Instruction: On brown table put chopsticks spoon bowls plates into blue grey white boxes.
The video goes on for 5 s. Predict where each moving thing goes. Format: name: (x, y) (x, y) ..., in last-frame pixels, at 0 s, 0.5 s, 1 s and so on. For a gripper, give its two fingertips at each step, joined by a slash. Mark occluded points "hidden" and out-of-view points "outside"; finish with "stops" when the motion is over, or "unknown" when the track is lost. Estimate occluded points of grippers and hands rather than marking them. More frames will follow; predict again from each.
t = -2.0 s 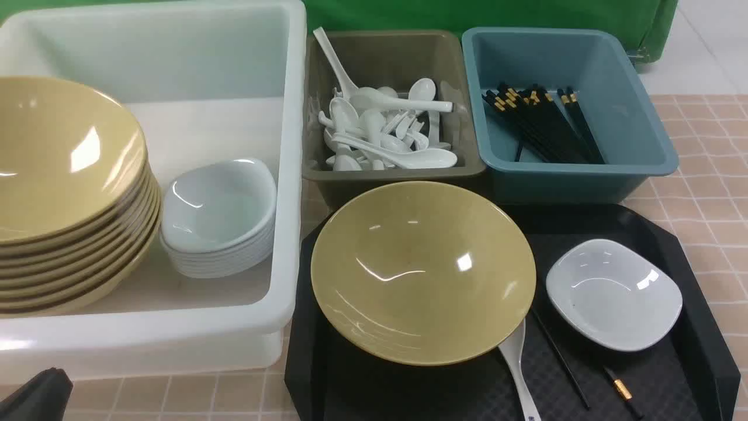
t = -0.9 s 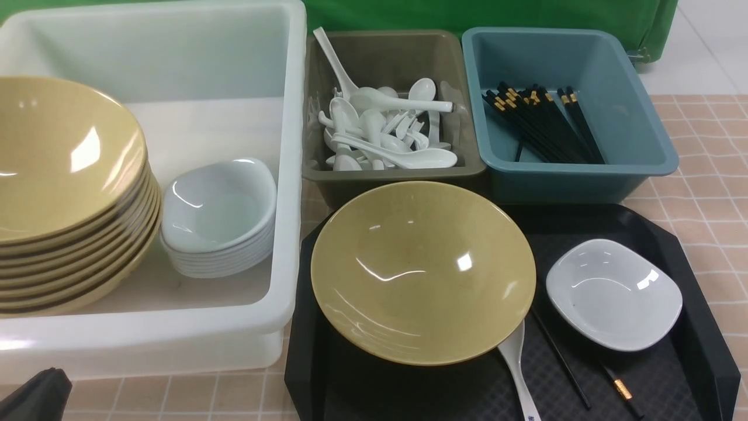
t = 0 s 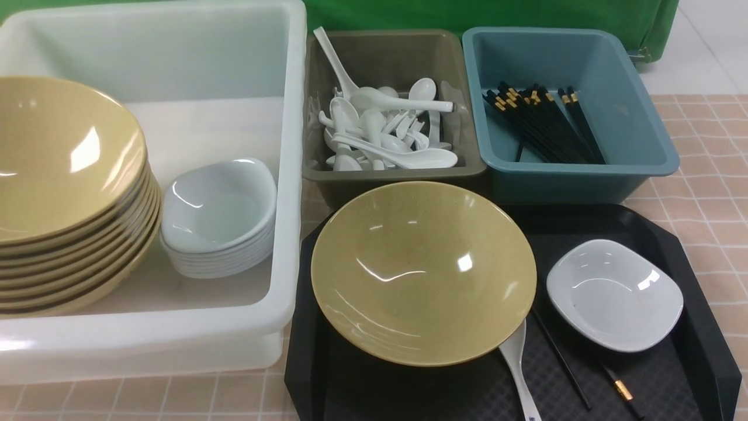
large yellow bowl: (423, 272) (423, 272) (423, 272) (424, 275) (425, 279) (432, 286) (449, 296) (466, 306) (439, 201) (355, 96) (84, 109)
white soup spoon: (515, 363) (515, 363) (515, 363) (515, 363) (515, 363) (518, 363) (523, 363) (528, 363) (532, 363) stops
robot's left gripper: outside outside outside (345, 165)/(346, 165) (468, 278)/(468, 278) (524, 369)/(525, 370) (428, 233)/(456, 252) (388, 253)/(421, 279) (409, 184)/(410, 185) outside outside
robot's right gripper: outside outside outside (682, 352)/(685, 350) (669, 351)/(673, 349) (669, 352)/(673, 349) (669, 352)/(673, 349) (669, 349)/(673, 346) (669, 350)/(674, 346) stops

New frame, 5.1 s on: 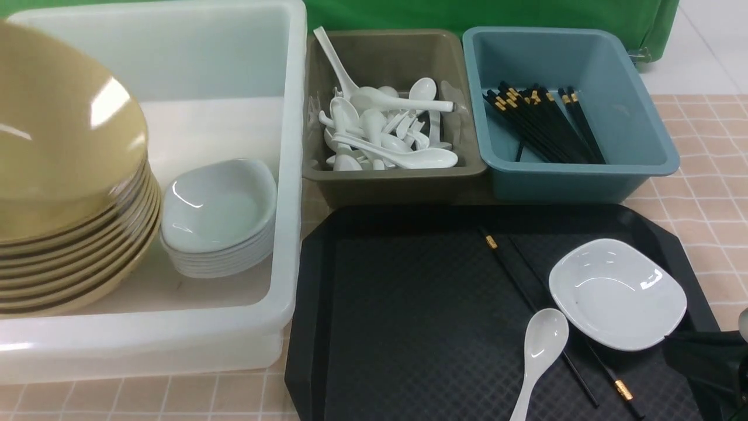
large yellow bowl: (30, 111) (33, 142) (26, 151) stops
white soup spoon: (538, 364) (538, 364) (538, 364) (535, 362) (524, 355) (466, 361) (422, 58) (359, 118) stops
small white dish: (617, 295) (617, 295) (617, 295) (617, 295) (617, 295) (617, 295) (617, 295) (617, 295) (617, 295) (588, 288) (471, 131)
black chopstick with gold band: (539, 317) (539, 317) (539, 317) (539, 317) (539, 317) (539, 317) (539, 317) (539, 317) (539, 317) (539, 317) (511, 330)
black chopstick with gold band: (575, 329) (575, 329) (575, 329) (575, 329) (575, 329) (575, 329) (575, 329) (575, 329) (575, 329) (563, 332) (534, 338)
robot's left gripper: outside outside outside (26, 205)/(26, 205) (121, 318)/(121, 318) (120, 316)/(120, 316) (111, 301)/(111, 301) (122, 320)/(122, 320) (117, 301)/(117, 301) stops
robot's right gripper: (667, 355)/(674, 350) (667, 353)/(675, 347) (666, 359)/(675, 352) (609, 407)/(636, 396) (508, 380)/(539, 372) (468, 359)/(475, 355) (414, 34)/(423, 29) (422, 81)/(453, 68) (616, 215)/(647, 210) (596, 279)/(615, 276) (501, 114)/(505, 113)

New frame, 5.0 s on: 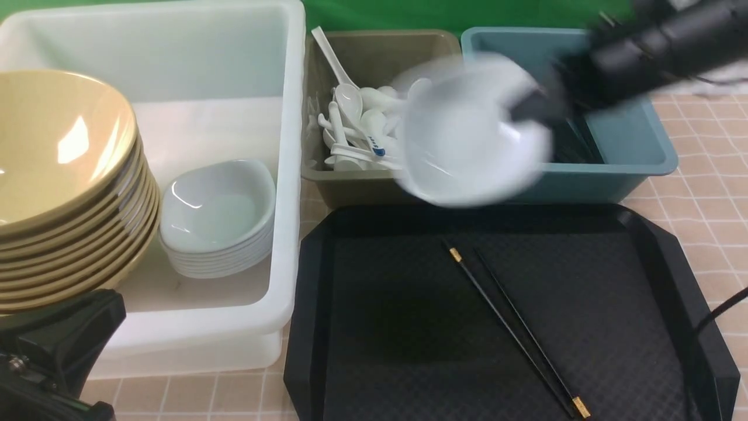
small white dish: (471, 131) (216, 152) (218, 207) stops
black chopstick with gold band: (511, 330) (511, 330) (511, 330) (511, 330) (510, 330) (508, 329) (505, 329) (480, 324) (458, 332) stops
black chopstick with gold band: (534, 338) (534, 338) (534, 338) (534, 338) (533, 339) (526, 342) (520, 345) (503, 339) (521, 336) (540, 317) (540, 306)
robot's right gripper: (501, 114)/(505, 113) (262, 129)/(269, 127) (256, 158)/(294, 144) (536, 111)/(570, 90) (558, 344)/(571, 337) (539, 355)/(557, 346) (511, 360)/(530, 350) (500, 334)/(505, 331) (504, 327)/(508, 325) (512, 348)/(518, 344) (554, 317)/(571, 308)

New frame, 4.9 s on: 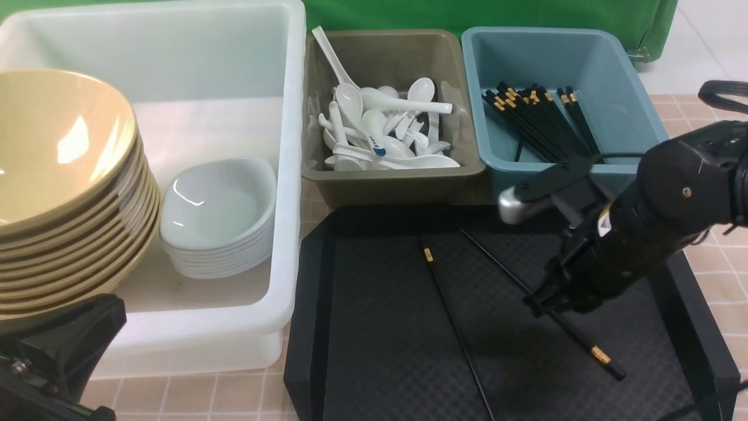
black chopstick with gold band: (458, 332) (458, 332) (458, 332) (480, 325) (516, 312) (547, 302) (548, 302) (543, 178) (575, 281) (589, 292) (576, 289)
black chopstick with gold band: (542, 304) (533, 313) (543, 127) (543, 69) (537, 96) (532, 118) stops
robot's left gripper: (118, 307)/(118, 307) (118, 307)/(118, 307) (115, 302)/(115, 302) (122, 313)/(122, 313) (122, 314)/(122, 314) (123, 316)/(123, 316) (123, 316)/(123, 316) (118, 310)/(118, 310) (121, 316)/(121, 316) (124, 321)/(124, 322) (120, 316)/(120, 316)
robot's right gripper: (549, 305)/(559, 299) (548, 334)/(553, 331) (562, 38)/(570, 34) (502, 162)/(531, 155) (422, 325)/(444, 311) (461, 297)/(464, 295) (516, 285)/(537, 276) (527, 114)/(530, 112) (554, 109)/(561, 106) (586, 260)/(622, 251) (585, 269)/(624, 272)

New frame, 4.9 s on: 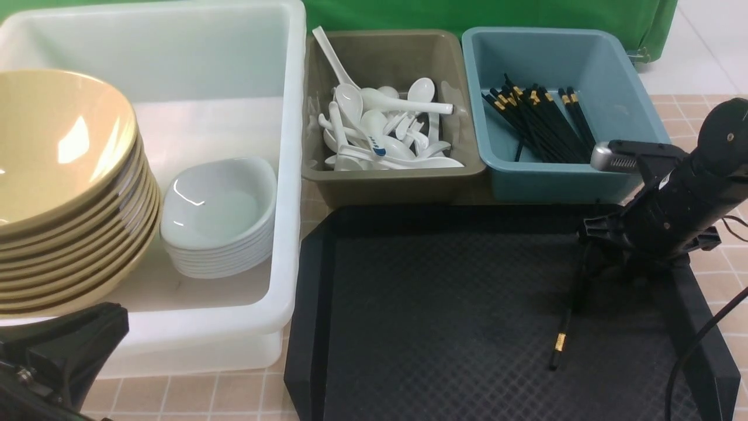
black chopstick with gold band: (576, 289) (576, 290) (575, 318) (582, 322) (572, 313) (554, 267) (558, 135) (572, 105) (588, 130) stops
black chopstick with gold band: (532, 118) (532, 118) (532, 118) (532, 118) (532, 118) (532, 118) (532, 118) (521, 120) (511, 125) stops
robot's right gripper: (586, 270)/(625, 273) (553, 252)/(590, 255) (572, 253)/(575, 253) (583, 312)/(597, 310) (560, 343)/(579, 334) (543, 321)/(549, 317) (570, 27)/(579, 25) (623, 3)/outside outside (714, 393)/(718, 392) outside

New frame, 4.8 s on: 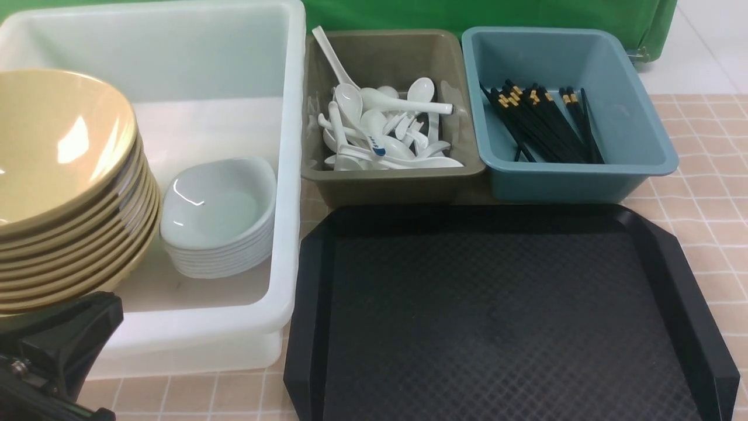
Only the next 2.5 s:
robot's left gripper: (114, 304)/(114, 304) (117, 308)/(117, 308) (117, 308)/(117, 308) (99, 315)/(99, 315) (55, 360)/(55, 360) (59, 378)/(59, 378)

